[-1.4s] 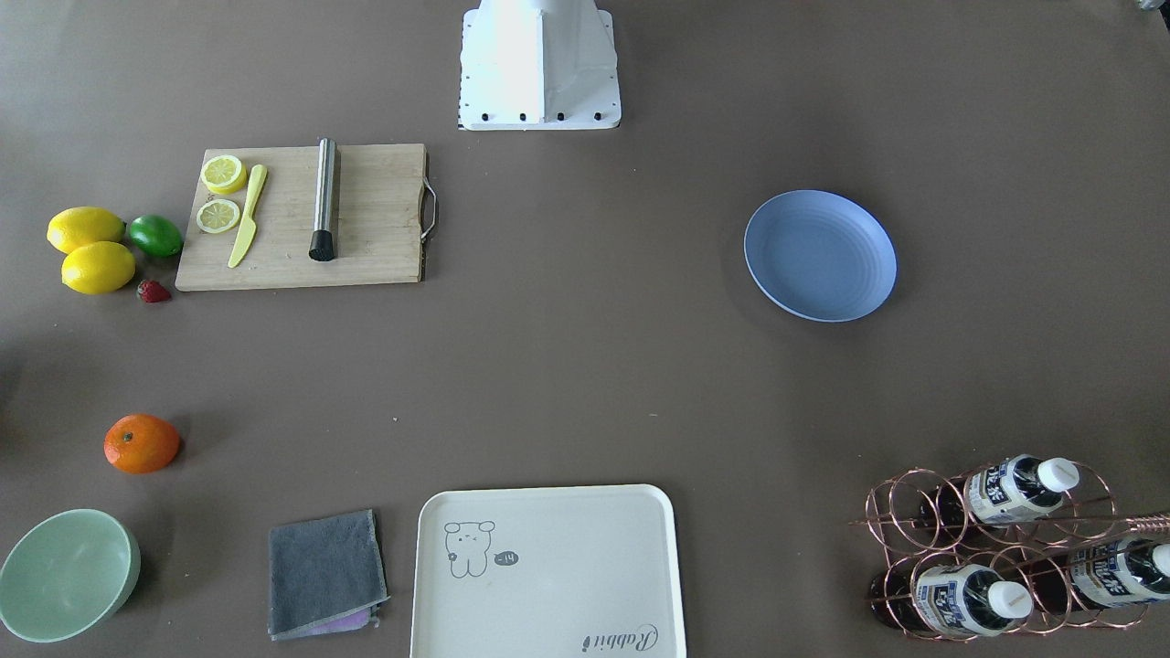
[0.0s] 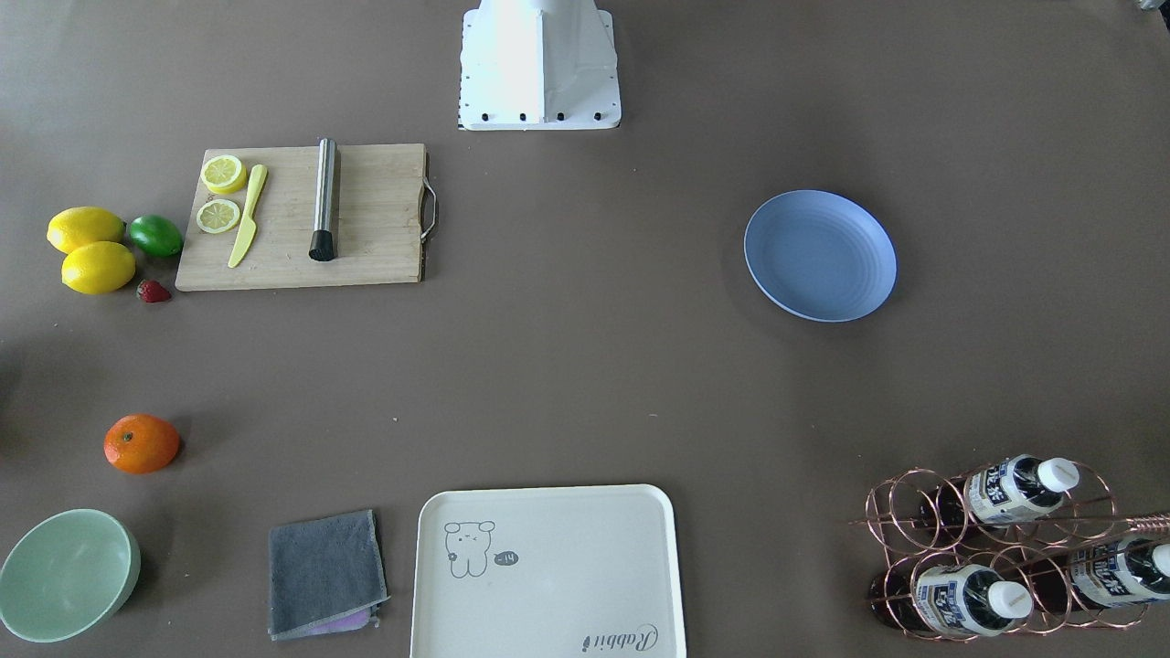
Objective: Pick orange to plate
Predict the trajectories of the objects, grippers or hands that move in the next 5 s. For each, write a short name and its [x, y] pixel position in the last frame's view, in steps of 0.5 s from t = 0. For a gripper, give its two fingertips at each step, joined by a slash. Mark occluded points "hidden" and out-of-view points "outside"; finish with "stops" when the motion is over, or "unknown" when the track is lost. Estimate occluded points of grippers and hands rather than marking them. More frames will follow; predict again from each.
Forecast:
blue plate: [819, 256] [819, 256] [819, 256] [819, 256] [819, 256] [819, 256] [819, 256] [818, 255] [812, 249] [738, 276] [634, 291]
robot's left gripper: outside outside outside outside [1081, 244]/[1027, 236] [966, 256]/[920, 249] [909, 259]/[874, 253] [889, 259]/[866, 255] [876, 257]/[873, 257] [812, 277]/[810, 276] [701, 297]/[698, 296]
robot's right gripper: outside outside outside outside [18, 280]/outside [58, 288]/outside [66, 289]/outside stops

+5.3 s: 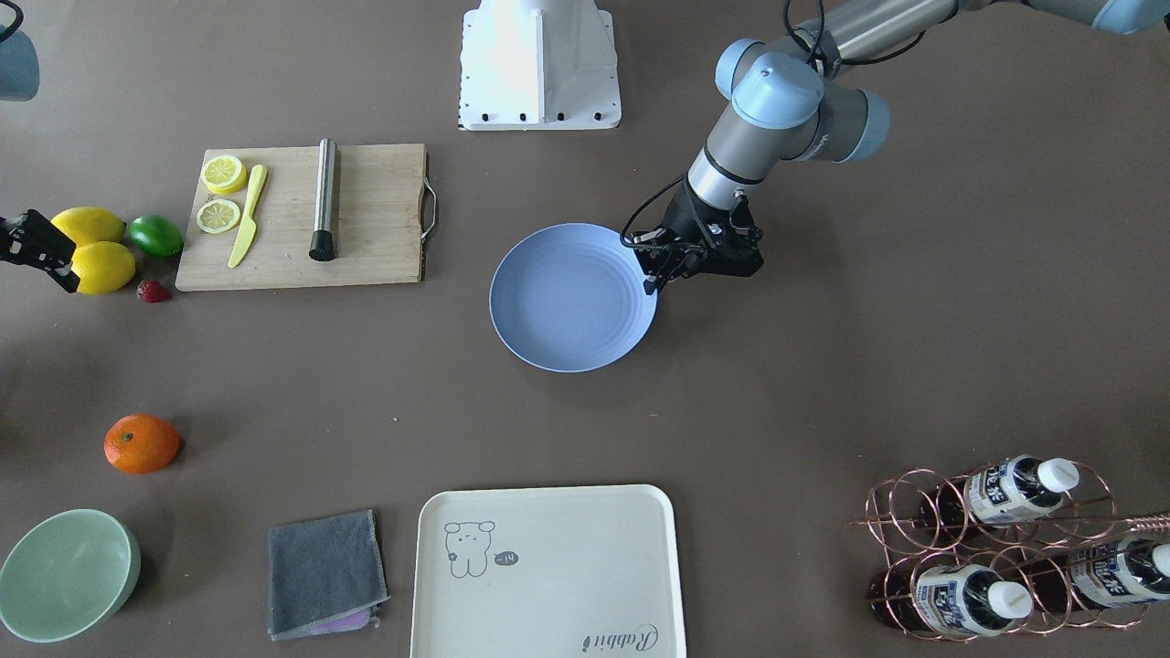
orange: [141, 444] [141, 444] [141, 444] [141, 444] [141, 444] [141, 444] [141, 444] [145, 444] [158, 443] [197, 432] [361, 374]
robot's left gripper: [649, 299]/[646, 298] [636, 311]/[626, 311] [733, 323]/[677, 320] [984, 310]/[920, 303] outside/[1154, 268] outside stops
robot's right gripper: [73, 288]/outside [82, 290]/[6, 302] [102, 323]/[26, 333] [154, 361]/[77, 367] [168, 403]/[92, 408] [148, 427]/[72, 433] [163, 432]/[90, 436] [180, 438]/[108, 442] [192, 437]/[126, 441] [277, 430]/[220, 434] [477, 385]/[420, 379]

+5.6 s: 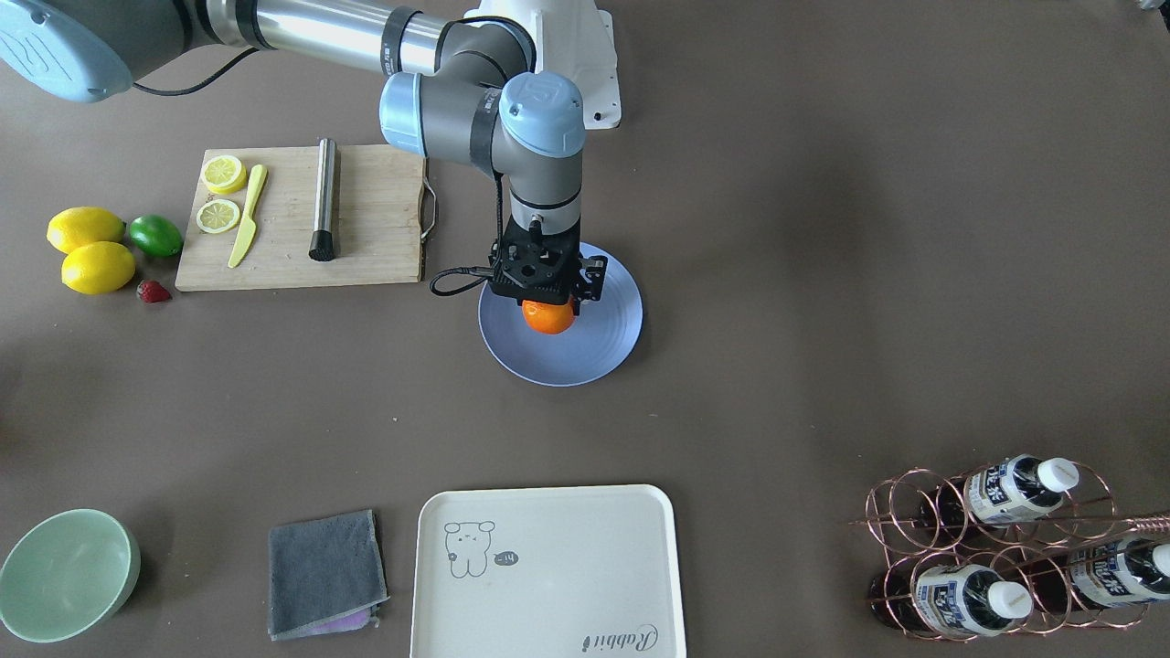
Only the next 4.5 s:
robot's right gripper: [574, 314]/[524, 306] [585, 304]/[535, 296] [587, 311]/[521, 304] [391, 346]/[310, 350] [12, 328]/outside outside outside outside outside outside

